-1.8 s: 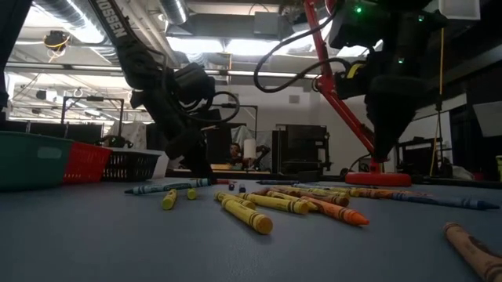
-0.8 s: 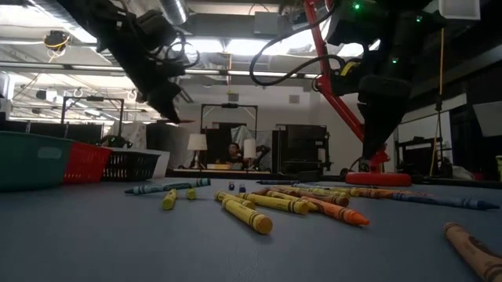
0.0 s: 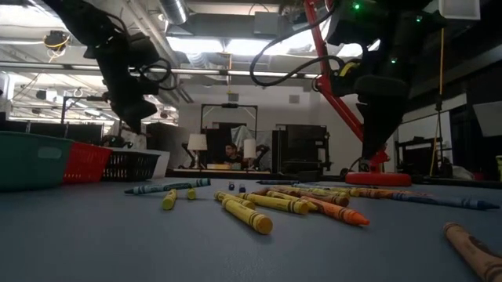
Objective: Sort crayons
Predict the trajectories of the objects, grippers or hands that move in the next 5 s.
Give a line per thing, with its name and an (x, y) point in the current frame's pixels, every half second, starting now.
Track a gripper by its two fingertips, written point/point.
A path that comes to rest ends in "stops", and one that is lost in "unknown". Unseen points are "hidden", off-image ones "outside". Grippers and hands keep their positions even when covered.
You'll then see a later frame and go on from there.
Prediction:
yellow-green crayon: (386, 191) (386, 191) (387, 191) (389, 191) (391, 190) (299, 116) (230, 53) (209, 20) (207, 21) (206, 30) (171, 94)
robot's left gripper: (138, 132)/(139, 133) (137, 132)/(140, 134) (138, 132)/(142, 134) (151, 134)/(154, 134) (172, 128)/(174, 127) (192, 116)/(192, 115) (211, 85)/(209, 82) (225, 40)/(221, 36) (230, 27)/(227, 24) (224, 49)/(223, 49) (193, 100)/(192, 100)
robot's right gripper: (366, 159)/(368, 159) (368, 177)/(369, 174) (373, 197)/(374, 193) (374, 196)/(374, 195) (370, 192)/(370, 191) (295, 128)/(295, 127) (213, 36)/(214, 36) (201, 5)/(201, 6) (200, 1)/(200, 1) (207, 20)/(207, 21) (232, 71)/(235, 71)

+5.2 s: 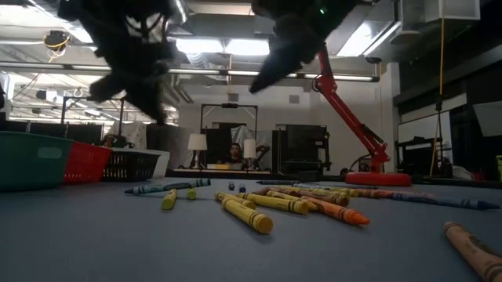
yellow-green crayon: (157, 119) (133, 136) (119, 146) hidden hidden hidden hidden hidden hidden hidden hidden
robot's left gripper: (164, 123)/(163, 124) (119, 135)/(119, 136) (130, 134)/(129, 137) (178, 123)/(178, 122) (177, 100)/(174, 95) (162, 74)/(155, 66) (160, 70)/(153, 63) (165, 110)/(159, 106) (152, 179)/(144, 182) (154, 193)/(149, 196) (153, 194)/(150, 196)
robot's right gripper: (252, 93)/(253, 93) (268, 113)/(268, 112) (268, 113)/(268, 112) (277, 118)/(275, 117) (280, 120)/(279, 119) stops

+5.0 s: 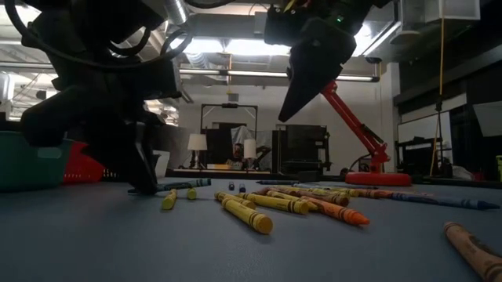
light blue crayon: (170, 186) (164, 176) (67, 110) hidden hidden hidden hidden hidden hidden hidden hidden
blue crayon: (353, 187) (353, 187) (353, 187) (353, 187) (353, 187) (353, 187) (353, 187) (353, 187) (354, 187) (354, 186) (305, 158)
robot's left gripper: (153, 194)/(150, 196) (148, 184)/(147, 184) (51, 106)/(51, 105) outside outside outside outside outside outside (13, 40)/outside (85, 48)/(74, 36)
robot's right gripper: (283, 119)/(283, 121) (300, 129)/(299, 129) (301, 129)/(299, 130) (305, 131)/(304, 131) (324, 132)/(319, 134) (318, 131)/(316, 130) (331, 160)/(329, 156) (354, 195)/(351, 190) (354, 196)/(352, 193) (349, 195)/(348, 194) (288, 159)/(288, 159)

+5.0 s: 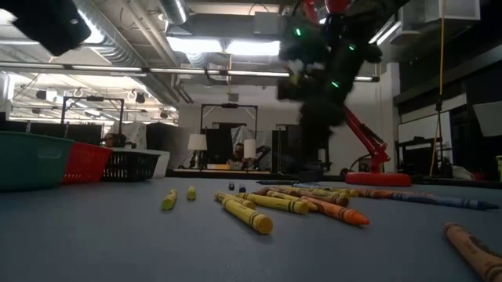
blue crayon: (311, 163) (222, 86) (219, 77) (215, 69) (212, 63) (212, 67) (187, 69) (89, 62) hidden hidden hidden
robot's left gripper: (78, 47)/(66, 33) (144, 65)/(142, 60) (191, 47)/(193, 42) (206, 47)/(208, 42) (210, 47)/(212, 42) (212, 49)/(212, 48) (208, 53)/(208, 52) outside outside outside outside
robot's right gripper: (297, 164)/(297, 164) (219, 84)/(219, 85) (213, 71)/(213, 72) (209, 58)/(209, 59) (208, 54)/(208, 56) (209, 57)/(209, 58) (226, 93)/(227, 101) (266, 135)/(265, 142) stops

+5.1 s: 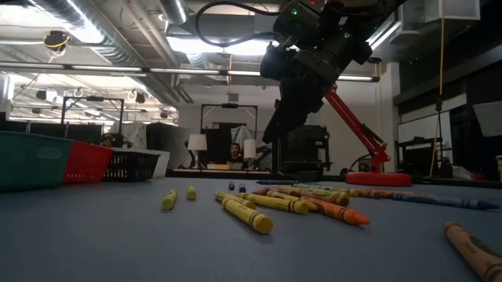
yellow-green crayon: (191, 193) (191, 193) (191, 193) (191, 193) (191, 193) (191, 193) (191, 192) (197, 190) (204, 175) (196, 121) (142, 130)
yellow crayon: (247, 215) (247, 215) (247, 215) (247, 215) (247, 215) (247, 215) (243, 216) (235, 216) stops
robot's left gripper: outside outside (63, 59)/(62, 42) (186, 61)/(181, 54) (212, 131)/(204, 130) (202, 183)/(192, 184) (182, 194)/(171, 194) (178, 195)/(174, 195) (191, 169)/(191, 169) (179, 113)/(179, 113) (121, 116)/(121, 116)
robot's right gripper: (267, 136)/(265, 142) (267, 136)/(266, 142) (276, 143)/(274, 148) (283, 139)/(281, 145) (316, 114)/(312, 122) (319, 114)/(314, 122) (319, 114)/(315, 123) (336, 122)/(331, 130) (389, 141)/(377, 148) (387, 148)/(379, 147) (381, 147)/(376, 146)

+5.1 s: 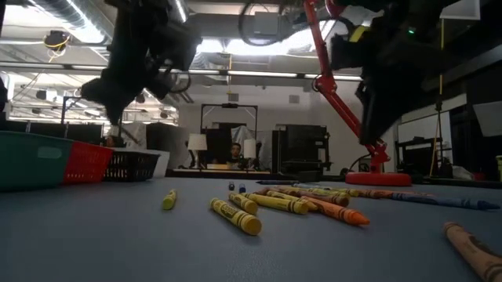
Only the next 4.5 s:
yellow-green crayon: (128, 134) (111, 143) hidden hidden hidden hidden hidden hidden hidden hidden
dark blue crayon: (445, 201) (445, 201) (445, 201) (445, 201) (441, 202) (437, 203) (433, 205) stops
robot's left gripper: (112, 122)/(112, 122) (100, 135)/(99, 136) (105, 138)/(103, 142) (108, 140)/(106, 143) (108, 140)/(106, 143) (108, 140)/(106, 144) (109, 141)/(107, 145) (110, 142)/(108, 145) (111, 142)/(109, 145) (129, 135)/(129, 138)
robot's right gripper: (369, 144)/(365, 145) (353, 150)/(350, 149) (376, 178)/(374, 174) (380, 190)/(379, 185) (375, 187)/(375, 184) (388, 197)/(388, 193) (370, 180)/(371, 179) (398, 195)/(397, 194) (406, 205)/(407, 202) (402, 203)/(402, 202)

